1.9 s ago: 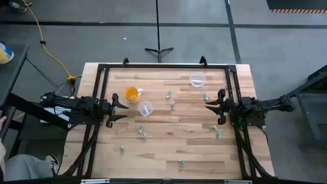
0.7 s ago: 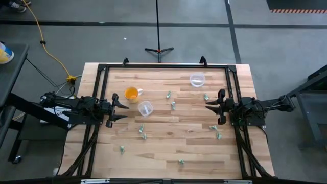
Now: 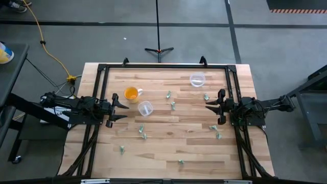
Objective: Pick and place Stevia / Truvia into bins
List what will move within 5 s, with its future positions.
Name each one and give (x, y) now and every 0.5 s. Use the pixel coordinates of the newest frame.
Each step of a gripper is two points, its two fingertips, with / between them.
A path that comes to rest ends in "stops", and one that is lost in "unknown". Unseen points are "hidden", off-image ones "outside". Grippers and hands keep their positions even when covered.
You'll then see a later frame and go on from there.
robot's left gripper: (129, 108)/(127, 116) (129, 108)/(127, 116) (129, 108)/(127, 116) (129, 108)/(127, 116) (129, 108)/(127, 116) (129, 105)/(128, 114) (129, 103)/(128, 111) (128, 101)/(129, 109) stops
robot's right gripper: (206, 106)/(206, 104) (206, 106)/(206, 104) (206, 106)/(206, 104) (206, 107)/(206, 104) (207, 95)/(208, 92) (202, 86)/(206, 81) (200, 88)/(205, 85) (203, 96)/(207, 94) (202, 96)/(207, 93) (202, 97)/(206, 94) (204, 96)/(205, 95)

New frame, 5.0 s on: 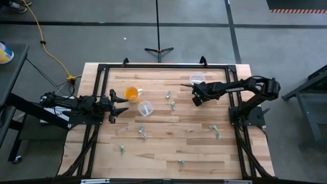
robot's right gripper: (204, 96)/(205, 95) (193, 88)/(193, 88) (196, 78)/(196, 77) (192, 78)/(194, 76) (173, 94)/(175, 89) (171, 103)/(174, 97) (171, 105)/(174, 101) (170, 108)/(173, 104) (171, 108)/(173, 105) (177, 99)/(177, 99) (196, 80)/(196, 79)

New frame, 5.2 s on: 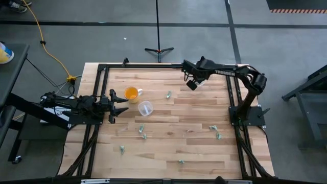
robot's right gripper: (200, 78)/(200, 78) (194, 80)/(196, 78) (169, 92)/(170, 86) (167, 98)/(167, 91) (167, 99)/(166, 93) (169, 97)/(168, 94) (171, 92)/(171, 91) (190, 77)/(190, 77) (195, 78)/(196, 77) (194, 89)/(196, 85) (205, 107)/(207, 102)

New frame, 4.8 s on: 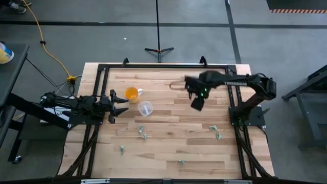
green sweetener packet: (213, 127) hidden hidden hidden hidden hidden hidden hidden hidden (196, 82) (196, 82)
robot's right gripper: (199, 103)/(201, 98) (206, 121)/(208, 115) (212, 131)/(214, 124) (211, 129)/(213, 123) (204, 123)/(204, 123) (196, 92)/(196, 91) (194, 77)/(195, 77) (194, 80)/(198, 76) (208, 107)/(214, 103) (213, 129)/(220, 124) (214, 135)/(220, 131)

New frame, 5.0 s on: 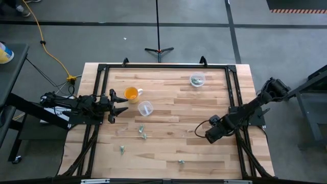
robot's right gripper: (214, 135)/(220, 131) (213, 134)/(218, 130) (215, 134)/(218, 132) (212, 134)/(212, 133) (184, 123)/(184, 123) (164, 110)/(164, 110) (148, 106)/(148, 106) (146, 105)/(146, 103) (161, 110)/(162, 105) (199, 109)/(199, 106) (206, 112)/(205, 109)

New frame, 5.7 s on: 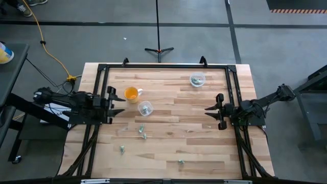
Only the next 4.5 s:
robot's left gripper: (126, 100)/(125, 110) (149, 113)/(146, 123) (159, 119)/(157, 128) (148, 124)/(149, 133) (125, 139)/(134, 147) (117, 147)/(127, 151) (119, 146)/(126, 151) (122, 147)/(124, 149) (138, 128)/(139, 129) (146, 105)/(147, 107)

